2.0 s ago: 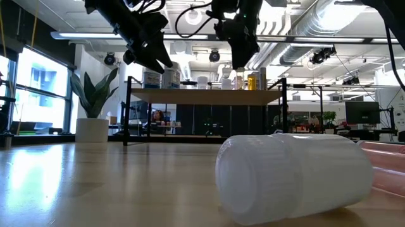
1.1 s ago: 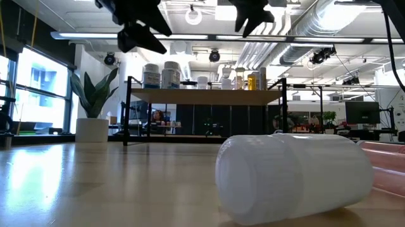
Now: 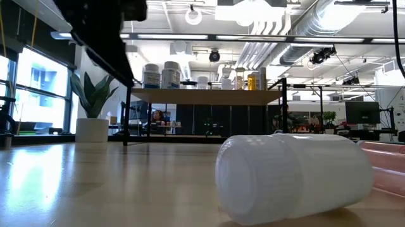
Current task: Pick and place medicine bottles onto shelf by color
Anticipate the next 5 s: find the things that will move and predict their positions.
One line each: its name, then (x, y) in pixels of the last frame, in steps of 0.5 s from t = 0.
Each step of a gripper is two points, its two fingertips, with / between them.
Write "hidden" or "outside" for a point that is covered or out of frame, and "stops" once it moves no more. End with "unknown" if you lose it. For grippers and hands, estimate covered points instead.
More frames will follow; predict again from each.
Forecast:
pink translucent pill bottle: (386, 172) (386, 172) (386, 172) (386, 172) (386, 172) (386, 172) (386, 171) (381, 168) (346, 137) (213, 72) (171, 58)
robot's left gripper: (133, 86)/(131, 79) (106, 72)/(105, 71) (101, 72)/(101, 73) (101, 72)/(101, 73) (101, 72)/(102, 73) (103, 71)/(103, 72) (104, 71)/(104, 72) (104, 71)/(104, 72) (102, 71)/(101, 71) (123, 52)/(124, 49) (132, 46)/(134, 44)
robot's right gripper: outside outside/(292, 6) (317, 3)/(331, 17) (329, 38)/(350, 53) (322, 63)/(352, 82) (344, 113)/(383, 136) (343, 162)/(386, 180) (357, 172)/(381, 181) (298, 135)/(315, 146) (202, 67)/(211, 79) (170, 48)/(175, 57)

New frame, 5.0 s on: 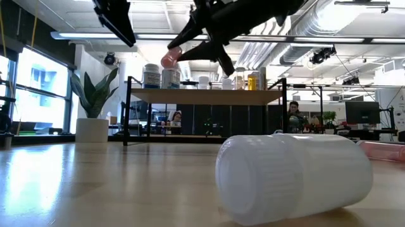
pink translucent pill bottle: (171, 58) (180, 59) (186, 66) (192, 73) (197, 78) stops
robot's left gripper: (132, 46)/(134, 44) (135, 49)/(138, 44) (146, 44)/(149, 37) (146, 44)/(149, 37) (146, 44)/(149, 37) (146, 44)/(149, 37) (143, 45)/(146, 36) (128, 49)/(127, 36) (101, 47)/(96, 37) (97, 46)/(91, 38) (98, 46)/(92, 37)
robot's right gripper: (170, 48)/(175, 57) (178, 48)/(183, 52) (190, 63)/(195, 64) (190, 71)/(195, 71) (193, 72)/(197, 72) (191, 71)/(199, 72) (187, 58)/(195, 59) (186, 37)/(195, 40) (211, 20)/(219, 30) (291, 60)/(294, 67) (354, 87)/(358, 91)

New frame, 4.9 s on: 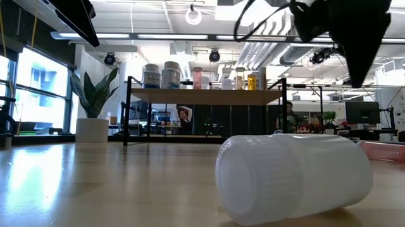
pink translucent pill bottle: (384, 151) (384, 151) (384, 151) (382, 152) (356, 143) (284, 110) (229, 67) (223, 52) (219, 63) (215, 74) (216, 78)
robot's left gripper: (97, 46)/(92, 37) (102, 49)/(99, 42) (108, 54)/(109, 48) (109, 55)/(110, 49) (106, 55)/(105, 49) (119, 40)/(116, 31) (149, 27)/(147, 14) (166, 22)/(163, 7) (166, 26)/(165, 13) (164, 28)/(163, 16) (164, 28)/(162, 16)
robot's right gripper: (356, 86)/(356, 89) (350, 111)/(363, 116) (346, 123)/(360, 128) (360, 153)/(374, 154) (360, 156)/(365, 156) (265, 109)/(269, 113) (222, 60)/(226, 64) (217, 44)/(220, 47) (202, 59)/(206, 60) (209, 68)/(214, 69) (211, 74)/(216, 74)

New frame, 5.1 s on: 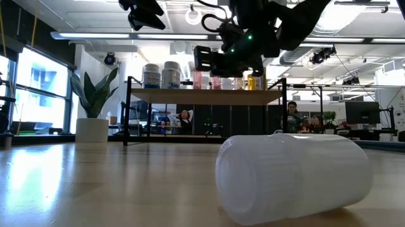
robot's left gripper: (164, 28)/(162, 16) (164, 28)/(162, 16) (164, 28)/(162, 16) (163, 29)/(161, 17) (162, 30)/(161, 17) (147, 29)/(145, 15) (137, 26)/(135, 6) (121, 23)/outside (89, 47)/(86, 27) (72, 64)/(70, 56) (64, 67)/(64, 62)
robot's right gripper: (211, 74)/(216, 75) (211, 75)/(220, 76) (210, 73)/(220, 75) (210, 69)/(219, 70) (208, 61)/(217, 62) (196, 29)/(206, 31) outside outside outside outside outside

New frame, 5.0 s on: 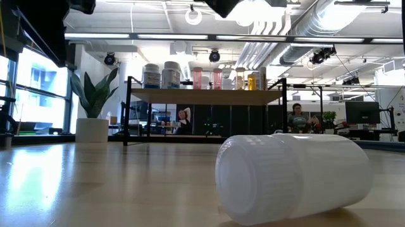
white plastic medicine bottle: (294, 178) (294, 178) (292, 178) (290, 178) (246, 155) (187, 124) (168, 55) (167, 29) (165, 26) (164, 32) (165, 43)
robot's left gripper: (64, 67)/(64, 62) (63, 67)/(67, 61) (65, 66)/(69, 59) (67, 66)/(71, 59) (60, 68)/(62, 61) (79, 72)/(75, 62) (130, 47)/(120, 25) (160, 29)/(152, 6) (165, 37)/(162, 19) (164, 34)/(161, 22) (165, 45)/(164, 35)
robot's right gripper: outside (311, 21)/(260, 58) (342, 77)/(268, 107) (375, 180)/(282, 185) (306, 175)/(269, 183) (209, 130)/(203, 141) (172, 49)/(178, 64) (169, 23)/(176, 36) (166, 24)/(173, 36) (165, 27)/(172, 39) (166, 36)/(176, 52)

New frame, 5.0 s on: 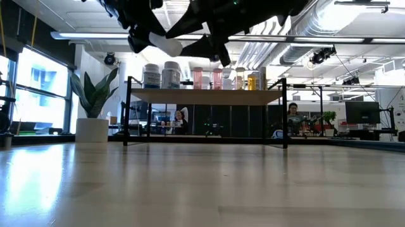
white plastic medicine bottle: (165, 44) (163, 39) (162, 24) (168, 30) (180, 49) (185, 63) (185, 74) (185, 80) stops
robot's left gripper: (165, 46)/(164, 37) (162, 40)/(163, 35) (159, 17)/(163, 16) (166, 31)/(170, 30) (176, 45)/(180, 41) (179, 66)/(185, 62) (181, 71)/(187, 69) (182, 79)/(187, 76) (180, 79)/(185, 77) (182, 80)/(186, 78) (184, 79)/(187, 77)
robot's right gripper: (167, 36)/(177, 53) (193, 39)/(201, 50) (204, 51)/(212, 59) (215, 43)/(224, 50) (221, 48)/(229, 53) (223, 51)/(231, 56) (224, 53)/(233, 58) stops

